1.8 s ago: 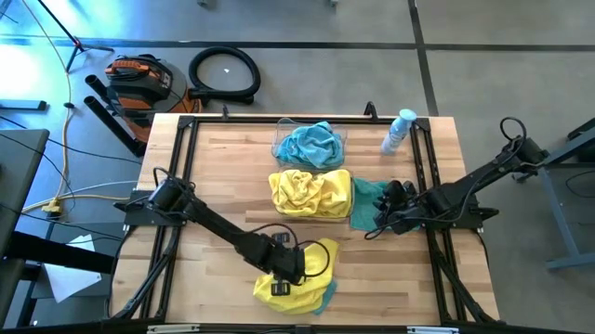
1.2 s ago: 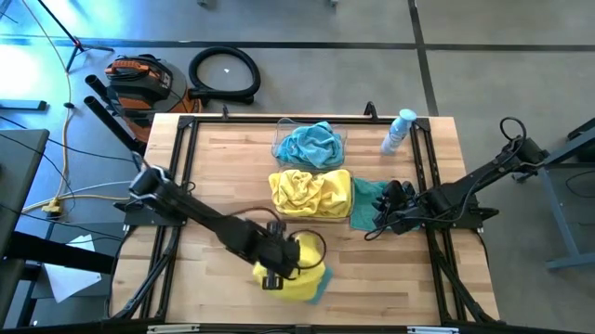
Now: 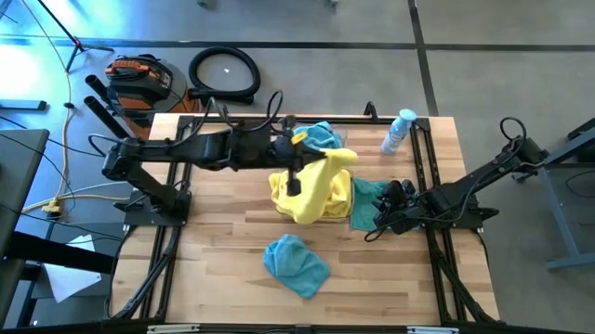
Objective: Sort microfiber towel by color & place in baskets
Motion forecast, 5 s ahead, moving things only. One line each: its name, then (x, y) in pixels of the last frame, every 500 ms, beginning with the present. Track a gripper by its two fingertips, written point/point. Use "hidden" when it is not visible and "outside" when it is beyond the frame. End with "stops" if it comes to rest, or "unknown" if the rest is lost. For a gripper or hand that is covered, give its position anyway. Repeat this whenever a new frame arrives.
robot's left gripper: (324, 154)/(324, 154) (313, 163)/(313, 163) (326, 202)/(326, 202) (323, 205)/(324, 205) (324, 204)/(325, 211) (328, 189)/(329, 196) (333, 215)/(333, 220) (330, 192)/(333, 198) (332, 185)/(335, 190) (333, 188)/(333, 188) (343, 178)/(343, 178)

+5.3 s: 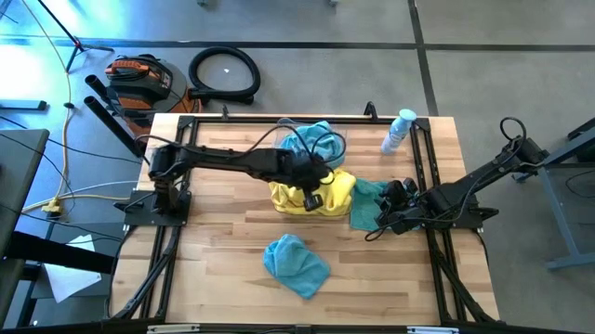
teal microfiber towel: (379, 204) (379, 204) (379, 204) (379, 204) (381, 204) (383, 201) (384, 198) (386, 195) (329, 138) (291, 121) (289, 134)
robot's left gripper: (321, 183)/(321, 183) (316, 193)/(316, 193) (320, 185)/(320, 185) (288, 191)/(288, 191) (260, 193)/(260, 193) (257, 196)/(257, 196) (256, 199)/(256, 199) (255, 205)/(255, 205) stops
robot's right gripper: (374, 201)/(378, 196) (374, 201)/(378, 196) (374, 201)/(378, 196) (373, 201)/(378, 196) (366, 204)/(370, 197) (365, 203)/(369, 189) (369, 208)/(371, 203) (383, 186)/(383, 185) (344, 121)/(345, 121) (289, 102)/(289, 102) (296, 128)/(296, 128)

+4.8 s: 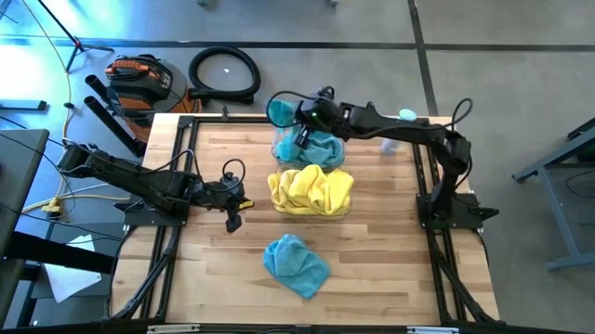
teal microfiber towel: (288, 128) (291, 144) (297, 146) stops
blue microfiber towel: (297, 265) (297, 265) (297, 265) (297, 265) (297, 265) (297, 265) (297, 265) (297, 265) (297, 265) (294, 258) (286, 222)
robot's left gripper: (254, 205)/(254, 205) (254, 205)/(254, 205) (254, 205)/(254, 205) (254, 205)/(254, 205) (253, 205)/(253, 205) (256, 204)/(256, 204) (274, 231)/(274, 231) (284, 248)/(284, 250) (283, 245)/(283, 251) (284, 246)/(284, 246) (276, 214)/(276, 214)
robot's right gripper: (297, 116)/(297, 116) (292, 146)/(292, 146) (294, 153)/(294, 153) (295, 146)/(299, 140) (312, 146)/(315, 140) (351, 176)/(353, 173) (356, 206)/(357, 204) stops

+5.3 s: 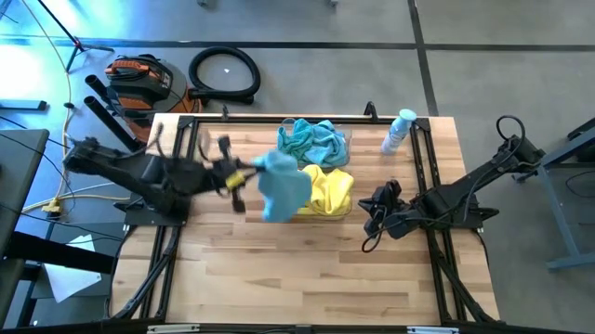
blue microfiber towel: (283, 186) (281, 132) (298, 140) (303, 146) (304, 146) (305, 146) (305, 145) (303, 143) stops
robot's left gripper: (268, 170)/(268, 170) (273, 107)/(273, 107) (306, 119)/(306, 119) (303, 144)/(303, 144) (298, 143)/(301, 147) (294, 128)/(298, 134) (310, 134)/(313, 140) (302, 137)/(306, 142) (296, 136)/(300, 141) (299, 128)/(303, 134) (283, 136)/(286, 142)

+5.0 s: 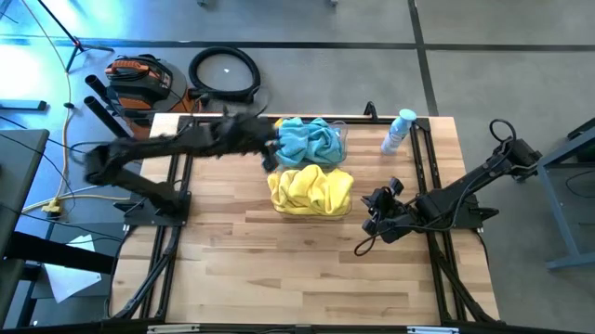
robot's left gripper: (283, 136)/(286, 142) (253, 177)/(254, 181) (242, 185)/(242, 185) (237, 185)/(237, 185) (235, 191)/(235, 191) stops
robot's right gripper: (361, 200)/(362, 198) (361, 200)/(362, 198) (361, 200)/(362, 198) (361, 200)/(362, 198) (361, 200)/(362, 199) (360, 194)/(360, 194) (358, 205)/(358, 205) (361, 201)/(361, 201) (372, 197)/(372, 197) stops

